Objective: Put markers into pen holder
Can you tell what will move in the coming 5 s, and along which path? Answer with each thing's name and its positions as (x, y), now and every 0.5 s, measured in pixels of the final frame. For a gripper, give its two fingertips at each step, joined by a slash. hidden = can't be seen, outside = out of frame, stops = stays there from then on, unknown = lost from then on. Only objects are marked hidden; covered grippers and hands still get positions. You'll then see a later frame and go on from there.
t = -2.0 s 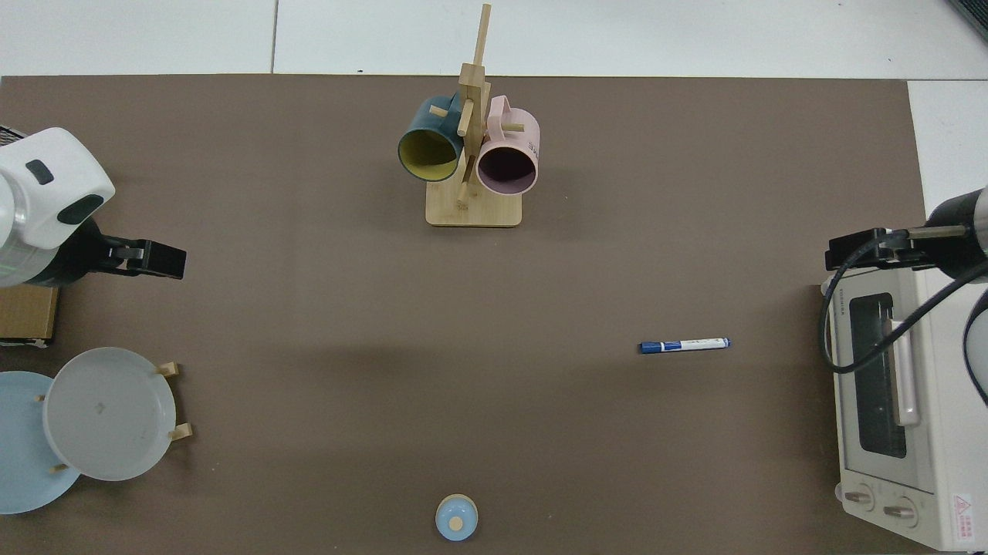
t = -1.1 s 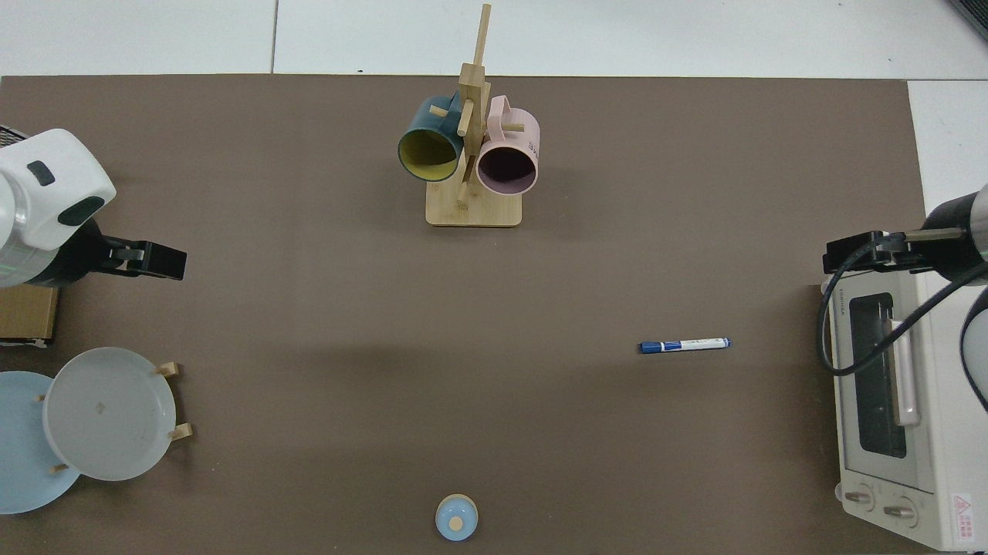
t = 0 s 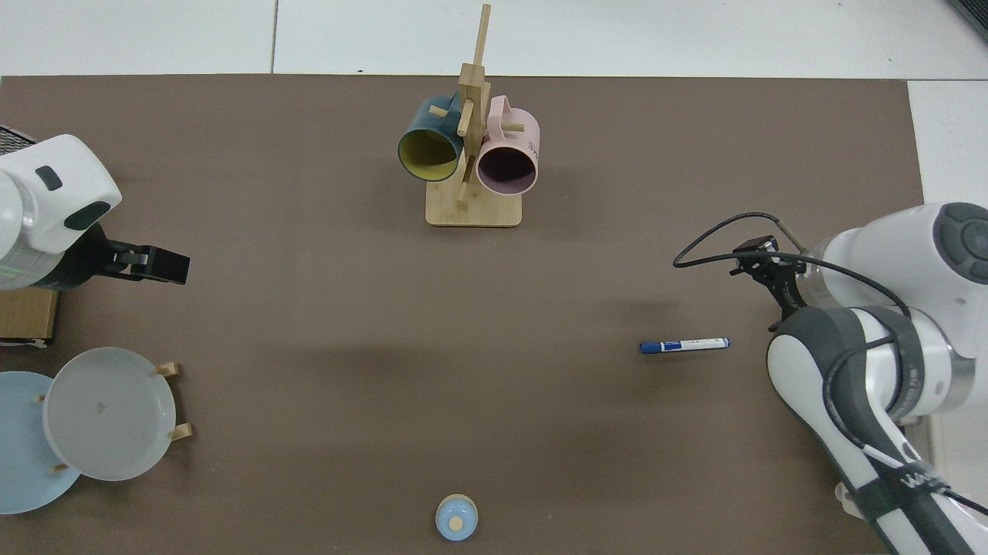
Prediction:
blue-capped white marker: (684, 345) (684, 345) (684, 345) (684, 345) (684, 351) (641, 333) (564, 317) (484, 309) (395, 306) (363, 316) (361, 325)
robot's left gripper: (181, 275)/(102, 268) (182, 279)/(104, 270) (182, 282)/(104, 274) (181, 283)/(103, 273) (181, 283)/(107, 274) (179, 291)/(116, 281) (184, 291)/(120, 263) (225, 305)/(188, 240) (279, 317)/(270, 240) (301, 292)/(317, 212) (305, 305)/(329, 237)
robot's right gripper: (777, 322)/(739, 272) (734, 362)/(714, 307) (725, 379)/(709, 326) (721, 367)/(709, 326) (713, 353)/(711, 343) (675, 332)/(671, 322) (603, 315)/(601, 303) (495, 319)/(496, 305) (432, 326)/(436, 312) (403, 339)/(407, 325) (399, 347)/(403, 333)

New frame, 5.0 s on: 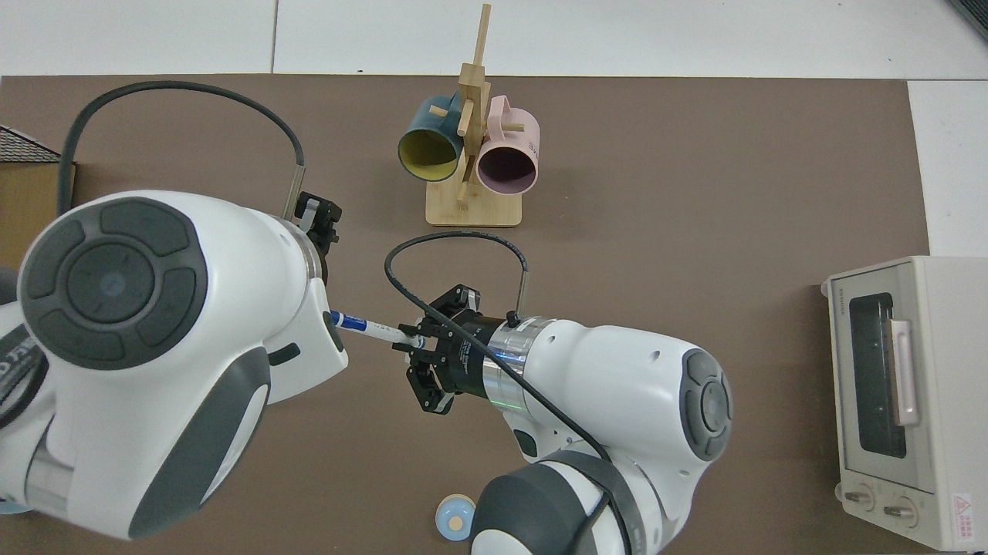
blue-capped white marker: (361, 325) (355, 325) (355, 324) (355, 324) (356, 319) (287, 299) (189, 280) (66, 261) (0, 247) hidden hidden
robot's left gripper: (305, 305)/(329, 237) (299, 320)/(322, 257) (312, 315)/(329, 270) (324, 314)/(331, 297) (315, 312)/(322, 296) (212, 293)/(215, 277) (109, 280)/(111, 265) outside outside outside outside
robot's right gripper: (399, 347)/(403, 333) (394, 347)/(398, 333) (394, 347)/(398, 333) (396, 341)/(401, 327) (393, 349)/(401, 324) (447, 389)/(446, 316) (626, 359)/(585, 302) (777, 333)/(710, 308) (887, 312)/(809, 303) (909, 311)/(827, 302) (909, 310)/(827, 301)

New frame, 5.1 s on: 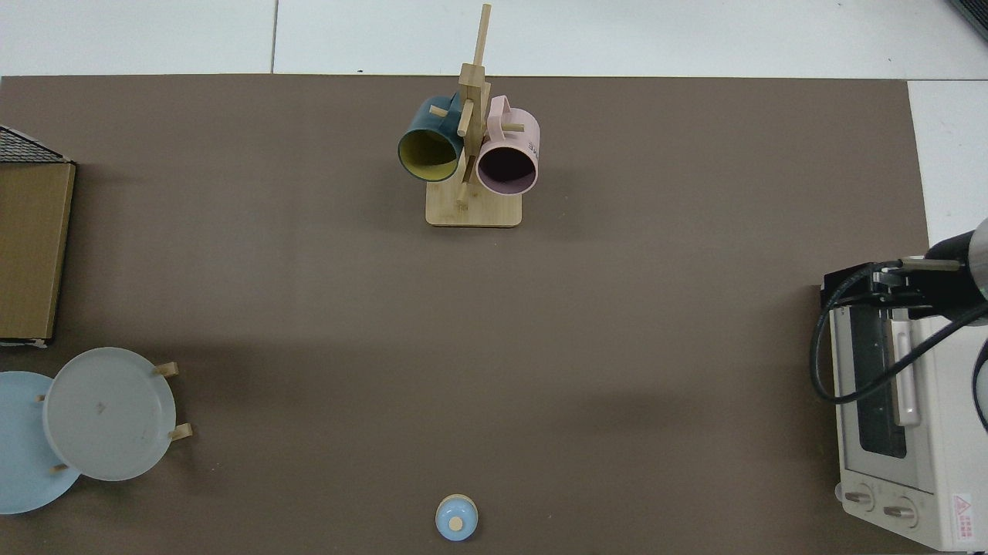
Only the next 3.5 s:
robot's left gripper: outside outside outside outside (69, 328)/(15, 278) (141, 301)/(80, 267) (178, 269)/(110, 257) (160, 248)/(86, 241)

